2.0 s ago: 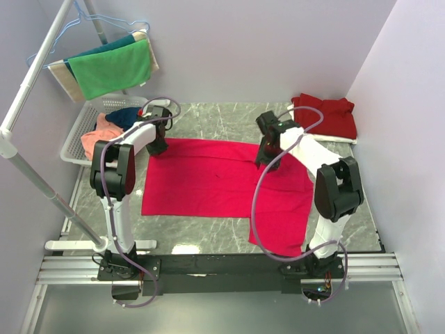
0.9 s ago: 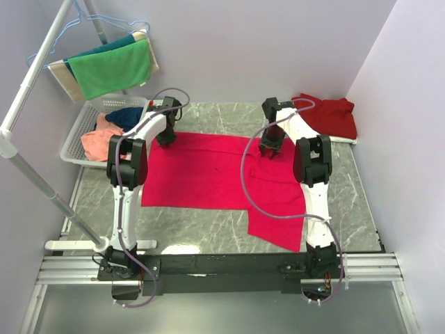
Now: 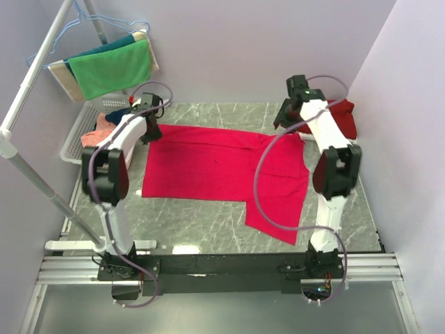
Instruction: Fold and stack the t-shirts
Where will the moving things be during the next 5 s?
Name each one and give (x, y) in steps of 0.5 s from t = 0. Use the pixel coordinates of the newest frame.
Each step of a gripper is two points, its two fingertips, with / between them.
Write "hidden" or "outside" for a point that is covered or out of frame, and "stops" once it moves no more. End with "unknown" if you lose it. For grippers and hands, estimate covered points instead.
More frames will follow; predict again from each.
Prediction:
robot's left gripper: (149, 144)/(155, 142) (143, 187)/(153, 182) (141, 199)/(150, 193) (147, 194)/(148, 193) (145, 194)/(145, 194) (144, 193)/(144, 193) (144, 193)/(144, 193) (143, 191)/(143, 191) (142, 191)/(142, 191) (143, 196)/(143, 196) (148, 199)/(148, 199)
robot's right gripper: (277, 129)/(285, 133) (278, 152)/(286, 155) (277, 159)/(285, 163) (278, 169)/(286, 173) (283, 200)/(291, 203) (284, 224)/(294, 228) (284, 238)/(294, 242) (281, 243)/(281, 243) (289, 229)/(289, 229) (297, 214)/(297, 214) (300, 214)/(300, 214)

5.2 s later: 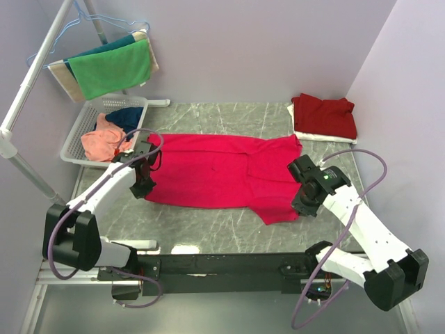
bright red t-shirt: (228, 175) (226, 176) (226, 170) (225, 164) (225, 161) (225, 159) (225, 159) (225, 159) (231, 162) (244, 167) (244, 167)
robot's left gripper: (144, 197)/(144, 197) (141, 198)/(141, 198) (142, 185)/(142, 185) (144, 168)/(144, 168) (149, 152)/(149, 152) (145, 151)/(159, 144) (148, 165)/(160, 159) (149, 174)/(161, 168) (145, 165)/(158, 158) (153, 172)/(164, 166) (162, 172)/(172, 166)
robot's right gripper: (299, 213)/(299, 213) (297, 215)/(297, 215) (301, 186)/(301, 186) (298, 169)/(298, 169) (297, 154)/(297, 154) (288, 132)/(298, 139) (275, 161)/(284, 165) (273, 169)/(281, 174) (280, 178)/(287, 180) (298, 185)/(304, 188) (297, 185)/(303, 188)

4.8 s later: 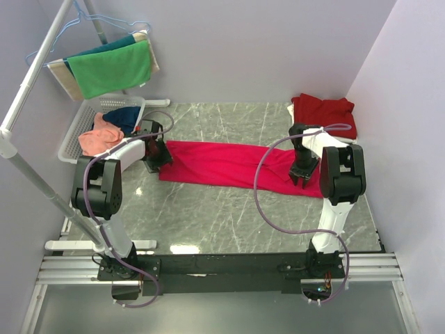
robot's left gripper: (161, 172)/(172, 166) (167, 170)/(172, 168) (160, 173)/(168, 170) (161, 171)/(167, 168) (165, 173)/(166, 172) (163, 169)/(163, 169) (159, 180)/(160, 179) (159, 184)/(159, 184) (156, 182)/(165, 178) (162, 182)/(164, 181) (162, 182)/(162, 182)

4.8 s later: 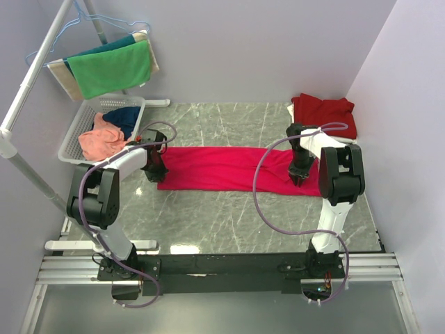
robot's left gripper: (163, 182)/(163, 182) (160, 182)/(160, 182) (152, 199)/(167, 192) (152, 176)/(169, 168) (165, 179)/(180, 171) (162, 179)/(178, 172) stops
robot's right gripper: (297, 185)/(300, 186) (297, 185)/(299, 186) (297, 185)/(299, 186) (298, 177)/(303, 179) (283, 175)/(290, 178) (281, 181)/(287, 184) (282, 181)/(284, 182) (283, 172)/(283, 172) (280, 166)/(280, 166) (268, 151)/(268, 151) (267, 143)/(275, 146)

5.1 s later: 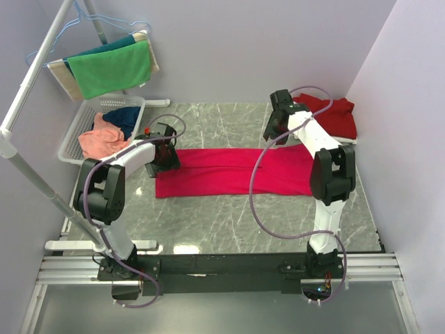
bright red t-shirt: (237, 171) (237, 171) (235, 174) (231, 179) (226, 185) (218, 188) (207, 184) (206, 182) stops
robot's left gripper: (159, 177)/(176, 171) (166, 157)/(183, 152) (165, 173)/(180, 167) (158, 185)/(173, 178) (154, 201)/(168, 194) (147, 208)/(164, 201) (150, 183)/(168, 174) (166, 180)/(183, 175) (206, 148)/(220, 146) (227, 146)/(242, 146) (227, 146)/(242, 148)
robot's right gripper: (267, 141)/(276, 144) (269, 163)/(277, 166) (269, 159)/(277, 162) (269, 159)/(277, 162) (272, 163)/(279, 165) (266, 166)/(274, 168) (249, 147)/(258, 149) (232, 124)/(241, 129) (245, 106)/(254, 112) (271, 131)/(281, 138) (270, 147)/(279, 153)

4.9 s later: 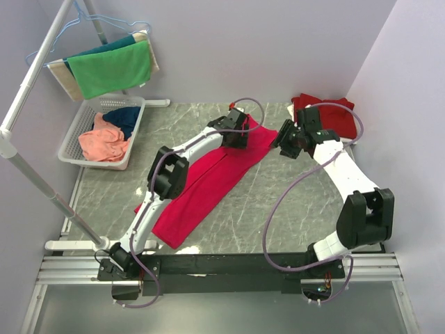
bright red t-shirt: (205, 181) (199, 176) (193, 172) (190, 169) (193, 172) (202, 179) (209, 182) stops
robot's left gripper: (227, 147)/(242, 149) (214, 139)/(228, 138) (196, 132)/(210, 129) (180, 100)/(197, 95) (166, 118)/(183, 114) (171, 123)/(187, 118) (173, 126)/(189, 122) (162, 154)/(180, 147) (174, 207)/(189, 201) (170, 238)/(182, 232) (176, 246)/(188, 240)
robot's right gripper: (271, 146)/(280, 152) (259, 160)/(268, 165) (241, 177)/(251, 178) (194, 198)/(204, 193) (192, 210)/(200, 203) (214, 220)/(222, 214) (230, 221)/(238, 217) (239, 193)/(256, 190) (249, 212)/(260, 211) (237, 233)/(245, 232) (235, 244)/(244, 242)

